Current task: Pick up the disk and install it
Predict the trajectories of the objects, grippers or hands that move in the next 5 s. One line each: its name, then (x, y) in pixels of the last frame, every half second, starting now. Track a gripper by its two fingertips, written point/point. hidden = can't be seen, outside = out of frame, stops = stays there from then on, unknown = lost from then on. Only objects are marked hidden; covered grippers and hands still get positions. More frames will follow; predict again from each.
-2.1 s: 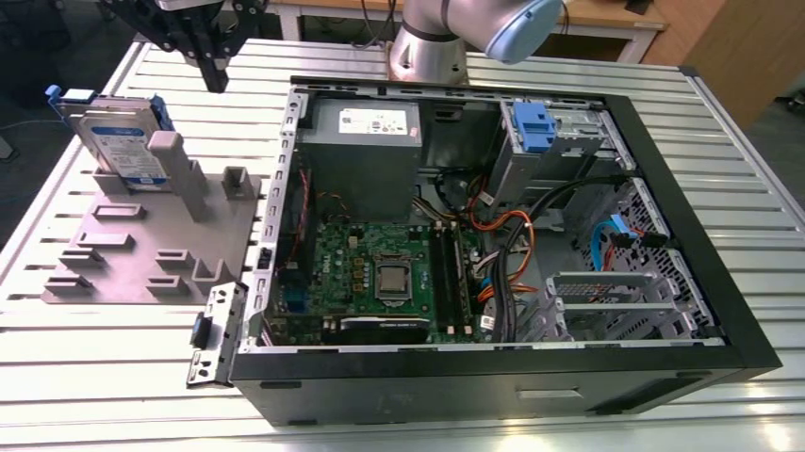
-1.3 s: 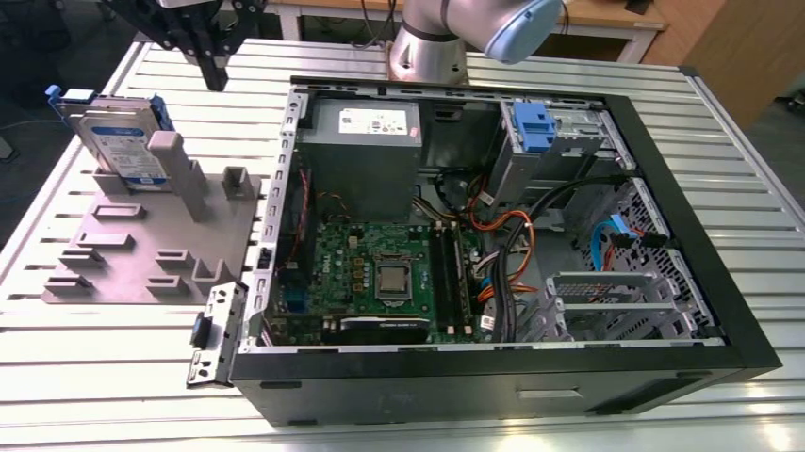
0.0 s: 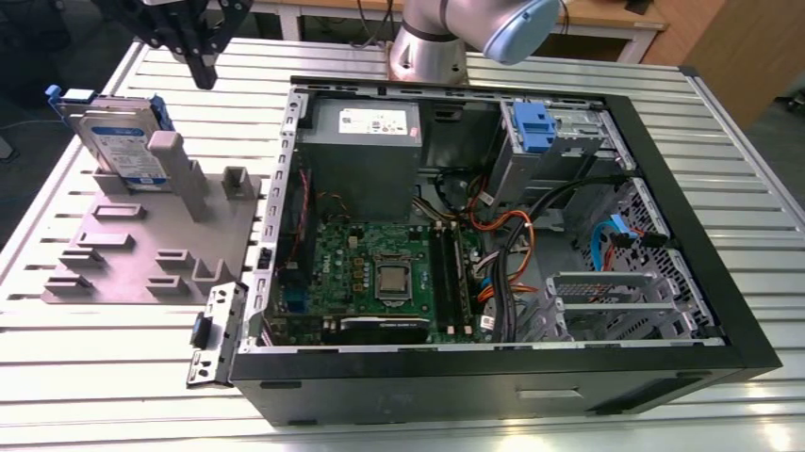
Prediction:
black robot gripper: (201, 88)/(209, 88) (199, 88)/(207, 88) (196, 87)/(204, 87) (192, 87)/(200, 87) (191, 87)/(198, 87) (189, 87)/(196, 87) (187, 87)/(194, 87) (183, 87)/(191, 87) (179, 87)/(187, 87) (165, 85)/(173, 85) (151, 84)/(159, 84)

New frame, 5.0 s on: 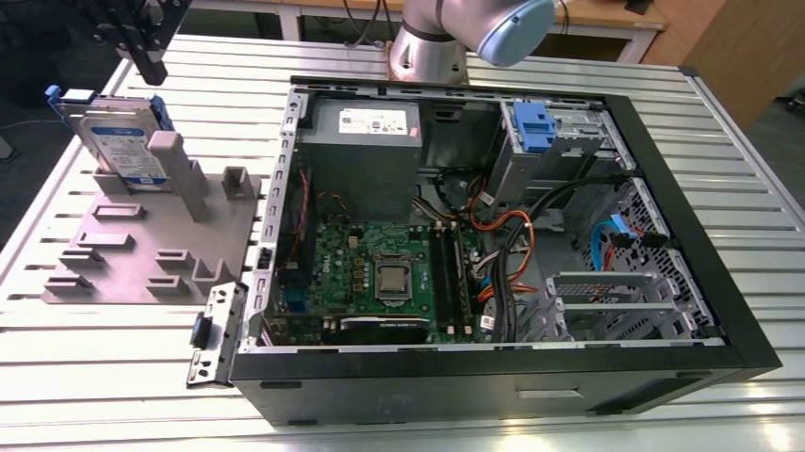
black robot gripper: (151, 84)/(159, 84) (150, 85)/(158, 85) (149, 85)/(156, 85) (147, 85)/(155, 85) (145, 85)/(153, 85) (143, 84)/(151, 84) (141, 84)/(149, 84) (139, 84)/(147, 84) (137, 84)/(145, 84) stops

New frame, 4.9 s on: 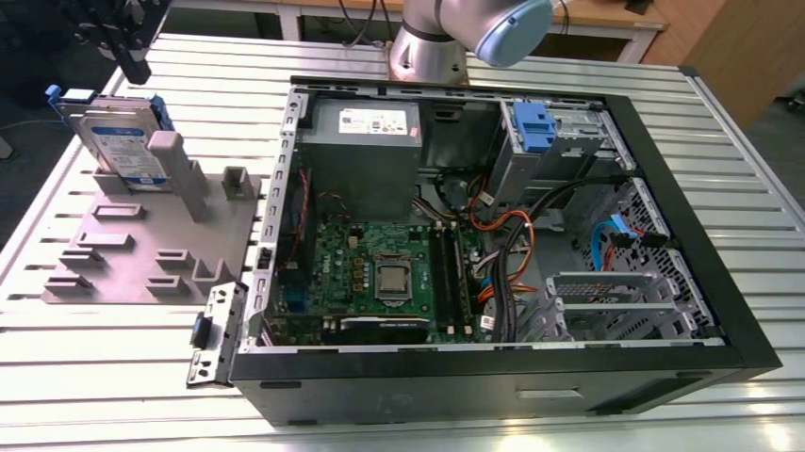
black robot gripper: (133, 84)/(141, 84) (123, 83)/(130, 83) (113, 82)/(120, 82) (102, 81)/(110, 81) (92, 80)/(99, 80) (89, 80)/(96, 80) (85, 80)/(93, 80) (82, 79)/(89, 79) (77, 79)/(85, 79) (70, 78)/(77, 78) (67, 78)/(74, 78)

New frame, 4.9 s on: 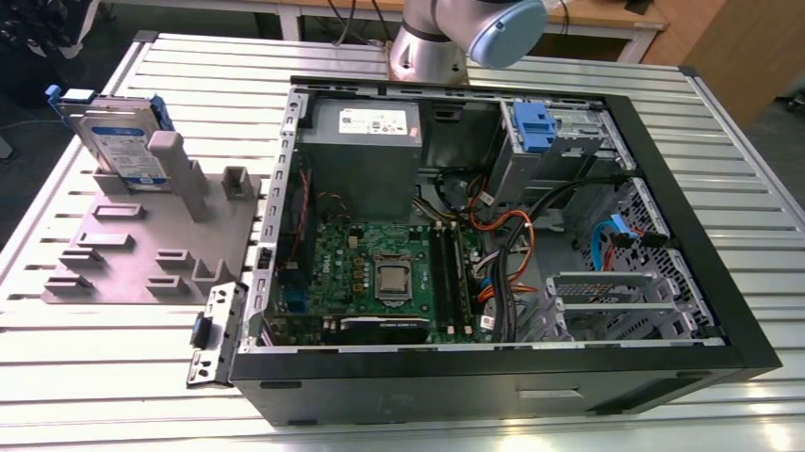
black robot gripper: (67, 78)/(74, 78) (66, 78)/(74, 78) (65, 78)/(73, 78) (60, 78)/(67, 78) (54, 79)/(62, 79) stops

